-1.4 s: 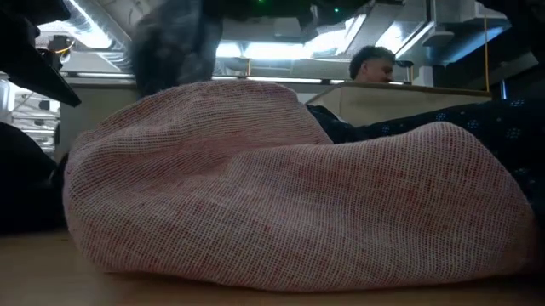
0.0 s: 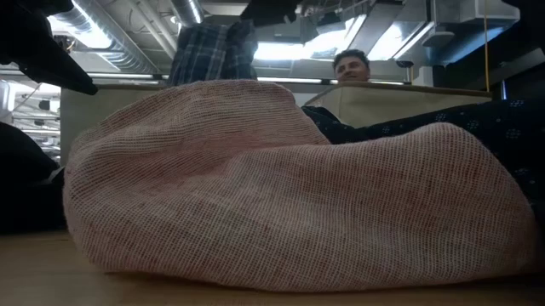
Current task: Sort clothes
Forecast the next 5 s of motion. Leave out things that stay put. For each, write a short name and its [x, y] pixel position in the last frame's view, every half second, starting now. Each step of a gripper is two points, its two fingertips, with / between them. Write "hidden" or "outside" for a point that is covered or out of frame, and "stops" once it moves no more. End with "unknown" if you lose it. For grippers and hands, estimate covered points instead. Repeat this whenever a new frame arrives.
blue plaid cloth: [213, 65] [209, 75] [204, 86] [200, 96] [200, 96] [200, 96] [198, 86] [190, 54] [182, 57] [177, 90] [177, 90]
robot's left gripper: [98, 89]/[93, 81] [99, 88]/[94, 80] [100, 86]/[95, 79] [100, 86]/[96, 79] [100, 86]/[96, 79] [101, 85]/[97, 78] [101, 85]/[97, 78] [102, 84]/[98, 77] [105, 81]/[101, 75] stops
robot's right gripper: [243, 15]/[252, 22] [240, 38]/[247, 45] [273, 123]/[277, 125] [220, 122]/[232, 129] [227, 157]/[237, 156] [230, 170]/[232, 170] [212, 107]/[212, 107] outside [208, 62]/[208, 62] [195, 59]/[207, 62] [226, 43]/[237, 49]

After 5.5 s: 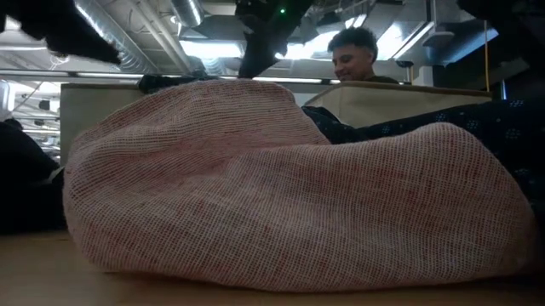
robot's left gripper: [124, 57]/[122, 51] [171, 39]/[175, 37] [191, 100]/[197, 99] [163, 155]/[171, 157] [174, 93]/[182, 91] [186, 42]/[183, 27] [151, 74]/[140, 57] [121, 135]/[104, 127] [81, 151]/[61, 147] [70, 157]/[50, 151] [96, 147]/[85, 136]
robot's right gripper: [240, 76]/[247, 78] [258, 57]/[264, 60] [266, 39]/[270, 45] [268, 40]/[272, 46] [268, 40]/[271, 46] [268, 23]/[269, 31] outside/[273, 5] [224, 30]/[227, 45] [161, 73]/[178, 84] [145, 152]/[171, 153] [142, 170]/[170, 172]

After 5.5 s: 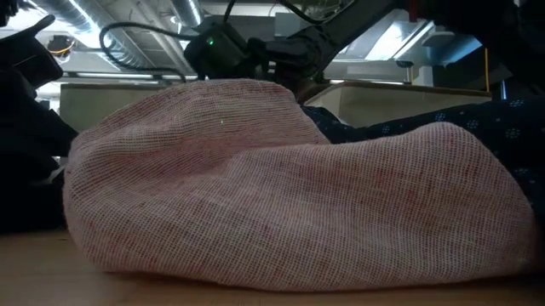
white sock: hidden hidden hidden [167, 109] [220, 60] [288, 50] [343, 53] hidden hidden hidden hidden
robot's right gripper: [150, 190]/[179, 188] [156, 198]/[182, 194] [168, 175]/[171, 174] [171, 97]/[171, 97] [222, 13]/[223, 14] outside [357, 26]/[357, 25] [363, 84]/[364, 83] [338, 81]/[356, 84] [239, 51]/[255, 63] [148, 101]/[171, 112]

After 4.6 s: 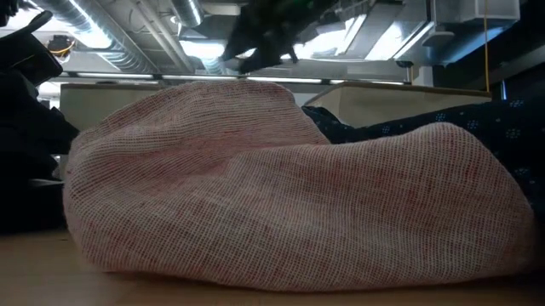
white sock: [68, 182] [68, 182] [68, 182] [72, 179] [123, 145] [204, 91] [298, 46] hidden hidden hidden hidden
robot's right gripper: [218, 58]/[234, 70] [140, 115]/[163, 125] [131, 191]/[156, 190] [142, 213]/[153, 211] [153, 175]/[154, 175] [188, 64]/[188, 63] outside [373, 54]/[374, 54] [361, 69]/[373, 68] [304, 16]/[319, 29] [303, 31]/[306, 51]

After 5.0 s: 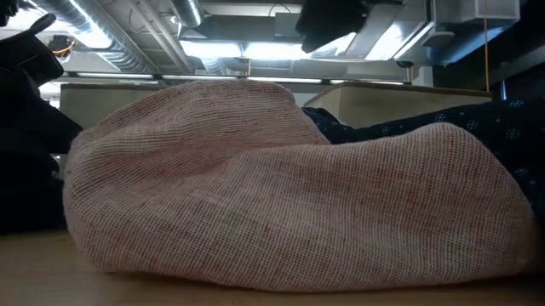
navy patterned garment: [451, 153] [451, 153] [451, 163] [455, 167] [388, 131] [302, 85] [255, 62] [228, 57] [203, 72] [206, 90] [210, 94]
pink woven cloth: [291, 191] [291, 191] [291, 191] [301, 191] [289, 187] [270, 182] [275, 184] [291, 189] stops
robot's left gripper: [96, 147]/[86, 136] [107, 139]/[98, 131] [108, 138]/[97, 131] [107, 138]/[98, 131] [107, 139]/[98, 131] [107, 139]/[98, 130] [107, 140]/[98, 130] [110, 140]/[104, 130] stops
robot's right gripper: [303, 31]/[306, 51] [518, 56]/[490, 89] [509, 219]/[481, 192] [503, 196]/[499, 193] [396, 20]/[396, 21] outside outside outside [192, 22]/[192, 22] [187, 68]/[188, 68] [185, 66]/[191, 68]

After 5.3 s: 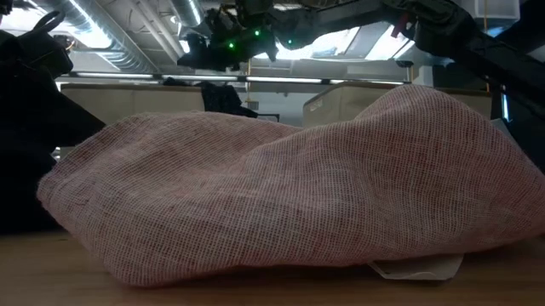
navy patterned garment: [212, 97] [212, 97] [212, 97] [212, 97] [212, 97] [212, 97] [211, 88] [205, 77] [193, 80] [197, 82] [201, 82]
robot's right gripper: [181, 56]/[195, 59] [201, 27]/[216, 29] [235, 35]/[244, 39] [241, 69]/[249, 71] [244, 93]/[252, 93] [224, 134]/[233, 127] [234, 110]/[235, 109] [197, 24]/[197, 24] [188, 49]/[192, 50] [188, 39]/[204, 44] [224, 18]/[234, 25]

